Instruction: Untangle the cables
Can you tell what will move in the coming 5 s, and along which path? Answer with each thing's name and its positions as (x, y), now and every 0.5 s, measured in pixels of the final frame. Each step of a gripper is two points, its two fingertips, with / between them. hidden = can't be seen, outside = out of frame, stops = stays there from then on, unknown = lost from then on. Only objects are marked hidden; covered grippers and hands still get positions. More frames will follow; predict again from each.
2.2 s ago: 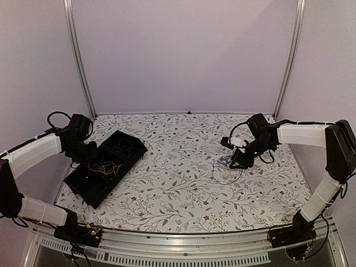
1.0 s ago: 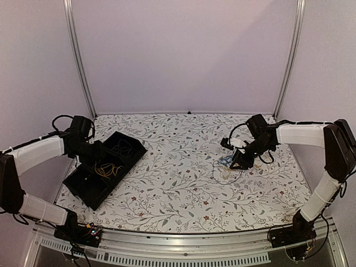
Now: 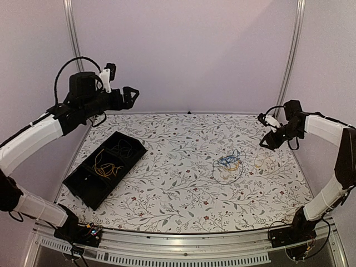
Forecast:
yellow cable: (264, 164) (264, 164) (259, 159) (253, 155) (240, 155) (240, 152) (242, 143) (236, 136) (213, 115) (130, 136) (118, 145)
robot's left gripper: (118, 94)/(138, 93) (131, 126)/(138, 120) (138, 119)/(145, 117) (163, 130)/(173, 136) (221, 141)/(233, 159) (239, 160)/(247, 175) (237, 173)/(237, 174) (225, 169)/(225, 169) (197, 134)/(197, 134) (137, 121)/(138, 121) (105, 129)/(106, 128)
robot's right gripper: (260, 145)/(266, 139) (252, 170)/(257, 159) (255, 164)/(255, 163) (253, 137)/(253, 137) (241, 132)/(241, 132) (240, 132)/(240, 132) (243, 120)/(243, 119) (256, 105)/(259, 99) (247, 133)/(251, 125) (243, 151)/(244, 142) (241, 157)/(242, 149)

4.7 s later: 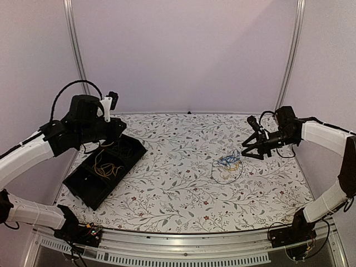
yellow cable: (102, 144) (122, 146) (129, 151) (131, 152) (131, 152) (129, 148) (116, 128) (103, 152) (99, 157) (106, 161) (106, 162)
robot's left gripper: (125, 126)/(125, 126) (103, 133)/(104, 133) (109, 140)/(119, 138) (120, 140)/(130, 143) (126, 143)/(131, 144) (130, 139)/(130, 139) (105, 108)/(105, 108) (92, 134)/(92, 134) (89, 148)/(89, 148) (98, 161)/(99, 161) (107, 165)/(107, 165)
robot's right gripper: (243, 154)/(243, 145) (241, 159)/(241, 150) (240, 161)/(240, 153) (240, 163)/(240, 155) (239, 164)/(239, 156) (239, 165)/(239, 157) (238, 167)/(238, 159) (237, 169)/(237, 161) (237, 170)/(237, 162) (236, 172)/(236, 165) (236, 173)/(236, 166)

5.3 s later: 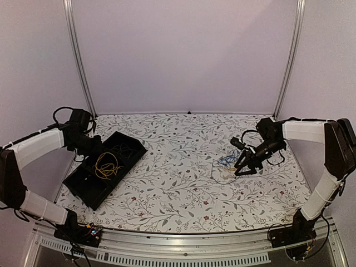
yellow cable: (230, 169) (230, 169) (230, 169) (230, 169) (230, 169) (230, 169) (230, 169) (230, 169) (230, 169) (229, 164) (233, 138)
robot's left gripper: (96, 151)/(103, 150) (95, 154)/(103, 153) (100, 161)/(100, 161) (109, 165)/(109, 165) (101, 156)/(107, 156) (93, 131)/(106, 130) (121, 109)/(138, 114) (120, 115)/(138, 116) (119, 114)/(134, 115) (112, 105)/(129, 109) (100, 108)/(117, 108)
robot's right gripper: (236, 174)/(236, 167) (235, 175)/(235, 168) (235, 176)/(235, 169) (235, 177)/(235, 170) (234, 176)/(234, 168) (240, 155)/(243, 145) (237, 166)/(237, 156) (237, 169)/(236, 160) (238, 169)/(237, 165) (238, 160)/(237, 159) (235, 123)/(235, 123)

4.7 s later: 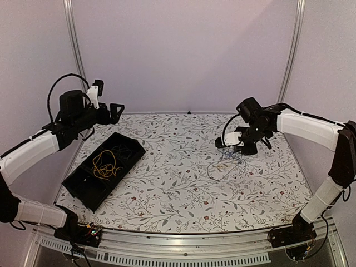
yellow cable: (228, 162) (236, 127) (242, 98) (239, 86) (245, 74) (252, 47) (239, 81) (236, 100) (235, 107) (234, 108) (231, 108)
blue cable bundle: (228, 162) (220, 167) (227, 163) (222, 167) stops
robot's left gripper: (105, 106)/(124, 107) (115, 104)/(130, 107) (181, 114)/(193, 127) (233, 111)/(245, 125) (244, 150)/(244, 150) (235, 151)/(240, 156) (216, 124)/(224, 133) (210, 111)/(221, 122) (212, 111)/(222, 122) (216, 118)/(216, 118) (194, 144)/(195, 144)
robot's right gripper: (235, 151)/(235, 151) (244, 103)/(244, 103) (251, 73)/(251, 73) (249, 62)/(249, 62) (258, 35)/(258, 35) (263, 22)/(263, 21) (248, 69)/(248, 69) (246, 91)/(246, 91) (246, 91)/(246, 91) (247, 92)/(247, 92) (250, 84)/(250, 83)

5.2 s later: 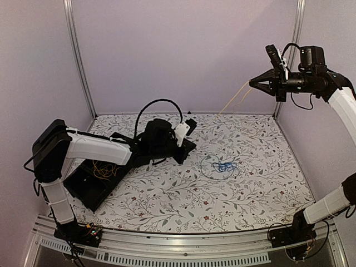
yellow cable: (230, 108) (227, 120) (224, 133) (218, 143) (217, 145) (216, 142) (185, 138) (124, 136) (109, 150) (103, 158) (102, 160)
robot's left gripper: (194, 145)/(194, 146) (185, 151)/(194, 159) (196, 117)/(206, 128) (216, 121)/(222, 131) (220, 127)/(224, 135) (220, 135)/(220, 135) (169, 104)/(169, 104) (107, 106)/(107, 106) (92, 120)/(92, 120) (86, 134)/(86, 134) (91, 145)/(92, 145)
robot's right gripper: (250, 83)/(250, 83) (246, 95)/(246, 95) (230, 119)/(230, 119) (224, 133)/(224, 133) (224, 133)/(224, 133) (224, 134)/(224, 131) (240, 146)/(240, 137) (237, 155)/(237, 146) stops

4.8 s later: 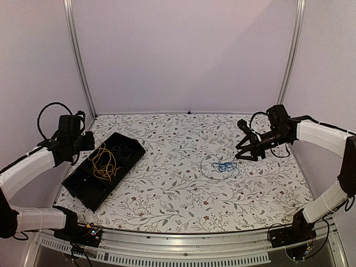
robot's left gripper: (88, 138)/(89, 138) (96, 153)/(97, 153) (103, 163)/(103, 163) (95, 145)/(105, 142) (79, 148)/(89, 143) (85, 154)/(90, 150) (89, 150)/(89, 150) (81, 150)/(87, 144) (95, 141)/(102, 137) (104, 144)/(109, 142) (104, 137)/(104, 136)
robot's right gripper: (236, 157)/(237, 148) (236, 159)/(236, 150) (234, 162)/(235, 153) (234, 163)/(234, 154) (233, 166)/(233, 156) (233, 166)/(233, 157) (233, 169)/(233, 160) (231, 172)/(231, 163) stops

